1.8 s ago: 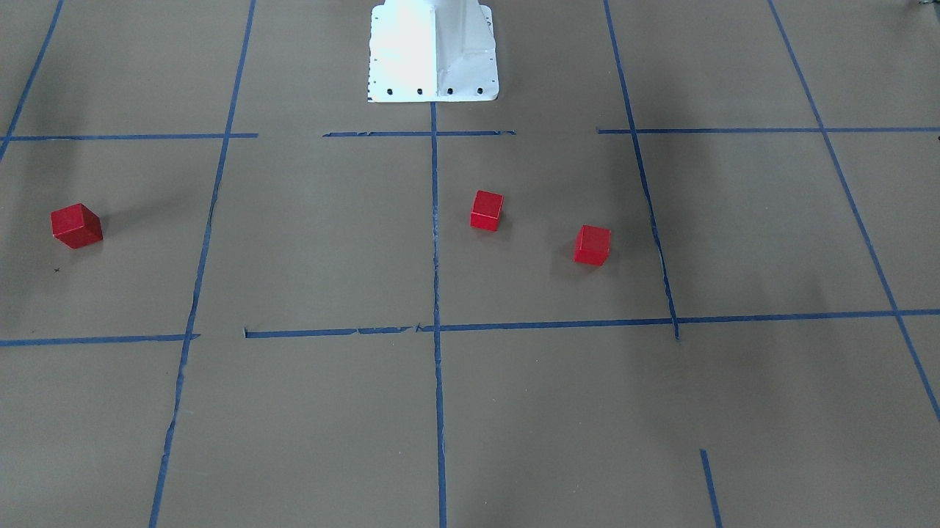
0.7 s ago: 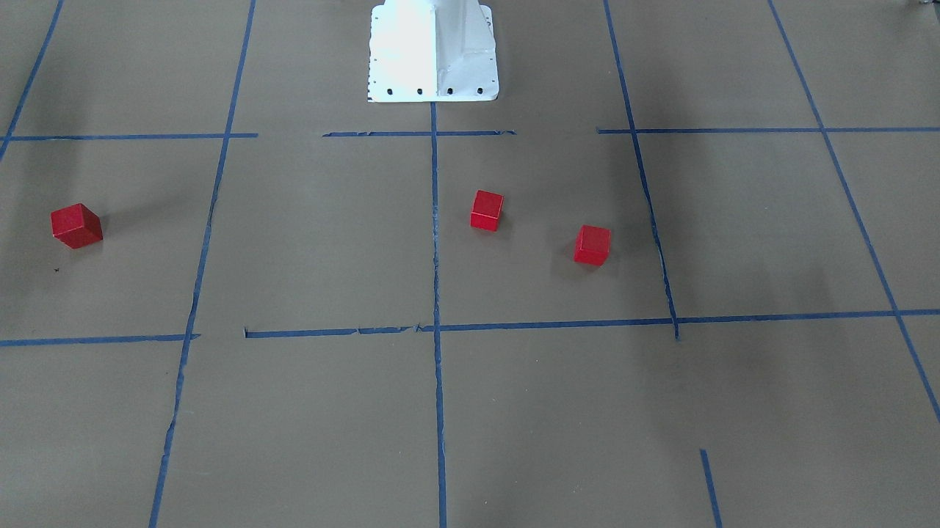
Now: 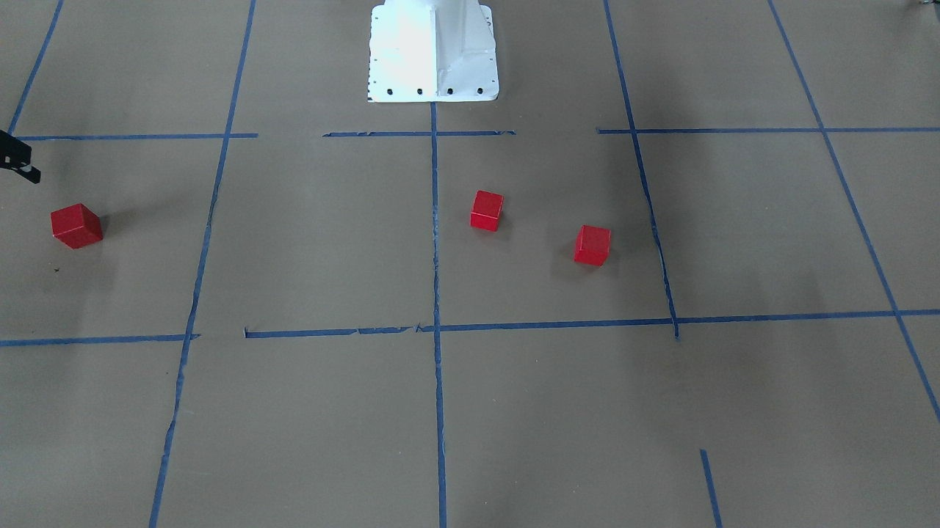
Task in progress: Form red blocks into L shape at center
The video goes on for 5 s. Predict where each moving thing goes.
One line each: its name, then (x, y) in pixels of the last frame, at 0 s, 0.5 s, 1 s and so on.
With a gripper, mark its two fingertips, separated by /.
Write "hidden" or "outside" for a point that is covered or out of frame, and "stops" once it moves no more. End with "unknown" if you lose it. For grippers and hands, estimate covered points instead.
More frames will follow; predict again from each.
red cube: (76, 224) (76, 224) (79, 224) (87, 224) (95, 223) (190, 207) (332, 183) (387, 183) (440, 183) stops
robot's right gripper: (40, 178)/outside (91, 188)/(36, 198) (92, 198)/(37, 213) (94, 212)/(40, 227) (98, 218)/(62, 228) (189, 204)/(160, 214) (342, 178)/(314, 185) (434, 171)/(405, 173) (456, 182)/(428, 182) (450, 183)/(423, 182) (447, 183)/(420, 182)

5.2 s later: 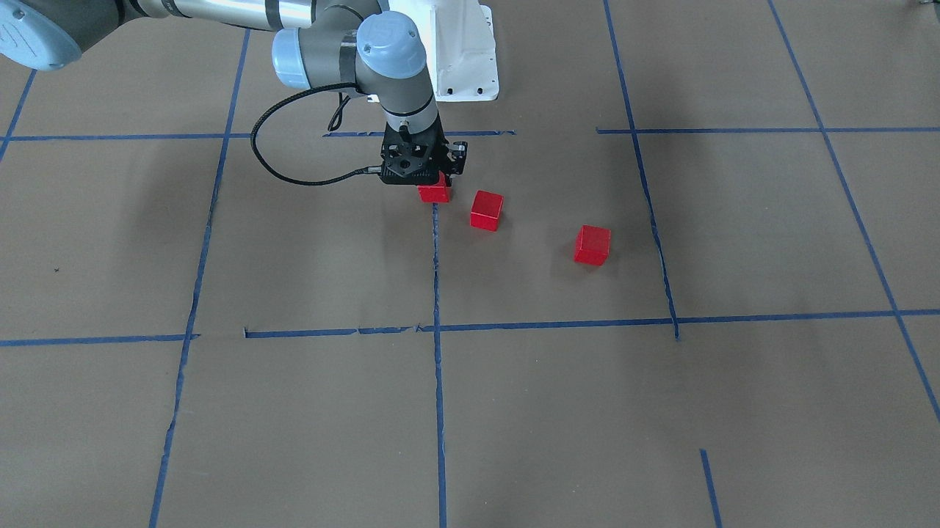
red cube: (486, 210) (486, 210) (486, 210) (486, 210) (486, 210) (486, 210) (486, 210) (486, 210) (486, 210) (481, 215) (468, 224)
robot's left gripper: outside outside outside/(896, 157) (763, 212)/(715, 183) (587, 199)/(539, 174) (526, 191)/(479, 174) (511, 193)/(464, 179) (510, 202)/(463, 190) (509, 213)/(469, 203) (498, 220)/(471, 213) (484, 234)/(455, 229)
robot's right gripper: (448, 182)/(418, 181) (458, 175)/(410, 175) (421, 146)/(371, 151) (390, 130)/(340, 136) (371, 131)/(322, 136) (359, 133)/(309, 137) (355, 135)/(305, 138) (355, 135)/(306, 138) (356, 135)/(306, 138) (358, 133)/(309, 136) (347, 129)/(297, 133)

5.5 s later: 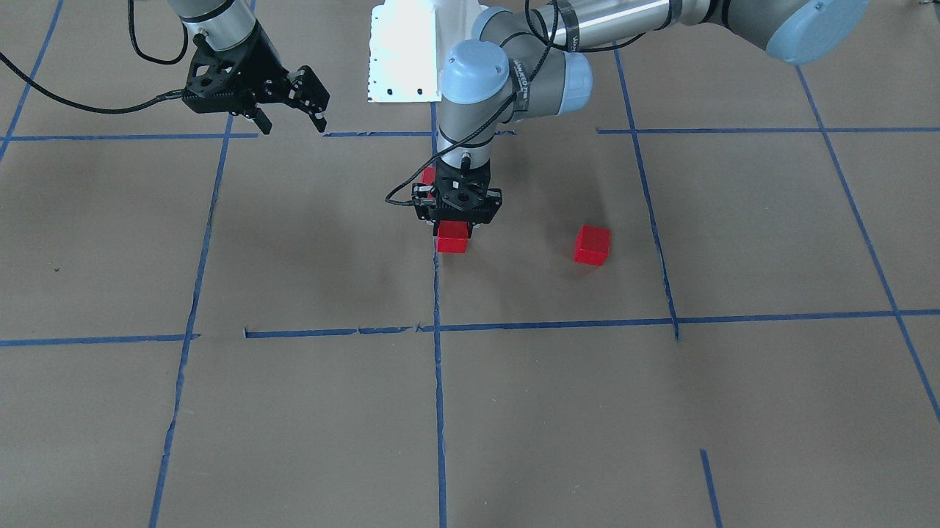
red cube: (454, 233) (444, 227) (441, 221) (440, 216) (439, 213) stops
robot's left gripper: (463, 235)/(434, 233) (456, 229)/(427, 229) (455, 222)/(427, 222) (451, 215)/(423, 215) (450, 214)/(422, 214) (450, 212)/(422, 212) (450, 210)/(422, 210) (457, 204)/(410, 203) (488, 201)/(437, 196) (579, 237)/(527, 230) (610, 233)/(561, 227)

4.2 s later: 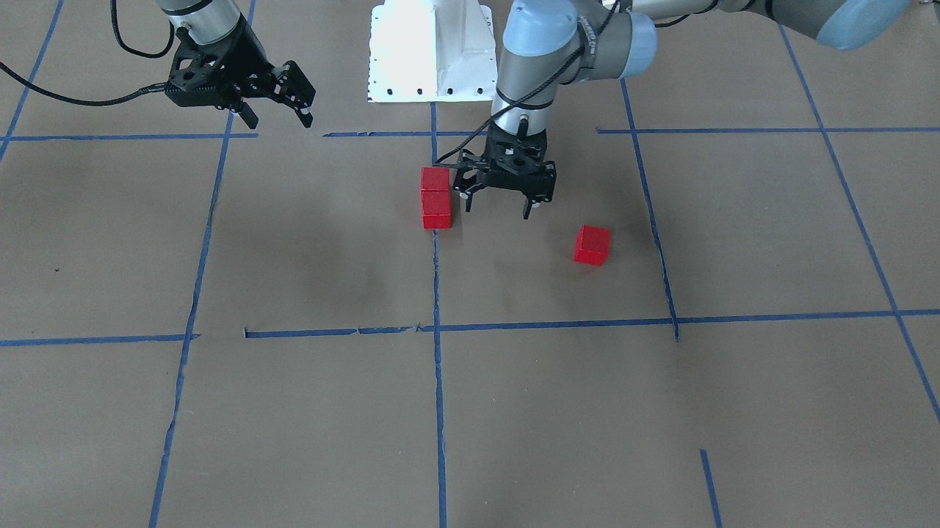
red cube: (592, 245) (592, 245) (592, 245) (592, 245) (592, 245) (577, 241) (554, 234) (533, 226) (516, 218) (499, 210) (488, 205)
robot's left gripper: (521, 216)/(469, 209) (596, 237)/(546, 230) (616, 235)/(567, 229) (626, 242)/(576, 238) (624, 246)/(577, 242) (604, 252)/(575, 249) (575, 241)/(547, 248) (540, 211)/(523, 229) (522, 194)/(514, 216) (502, 193)/(499, 216) (490, 193)/(489, 216)

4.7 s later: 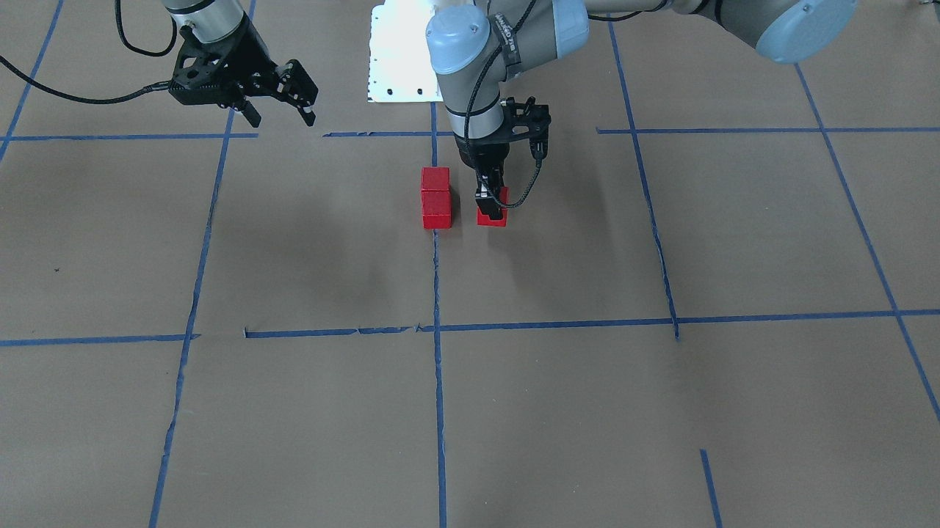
red cube: (492, 207) (485, 204) (479, 201) (474, 201) (473, 204) stops
robot's left gripper: (498, 194)/(496, 218) (485, 187)/(484, 211) (482, 185)/(481, 209) (478, 190)/(477, 214) (478, 192)/(478, 216) (475, 195)/(476, 218) (473, 196)/(474, 220) (471, 196)/(473, 220) (467, 188)/(469, 226) (463, 182)/(464, 222) (490, 161)/(481, 200)
robot's right gripper: (311, 123)/(261, 124) (310, 125)/(260, 126) (310, 125)/(260, 126) (308, 125)/(258, 126) (308, 125)/(258, 126) (308, 125)/(258, 126) (308, 125)/(258, 126) (308, 125)/(258, 125) (308, 124)/(258, 125) (309, 123)/(259, 124) (292, 130)/(242, 129)

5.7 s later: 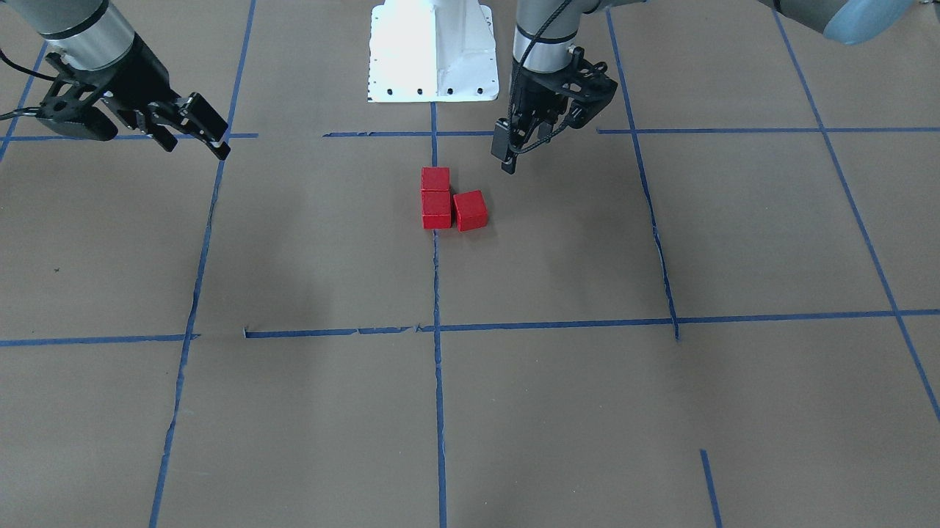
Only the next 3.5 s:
robot's left gripper: (542, 143)/(509, 172) (605, 134)/(555, 147) (747, 157)/(688, 157) (919, 182)/(854, 175) outside outside outside outside
robot's right gripper: (223, 157)/(174, 149) (125, 175)/(72, 171) (9, 189)/outside outside outside outside stops

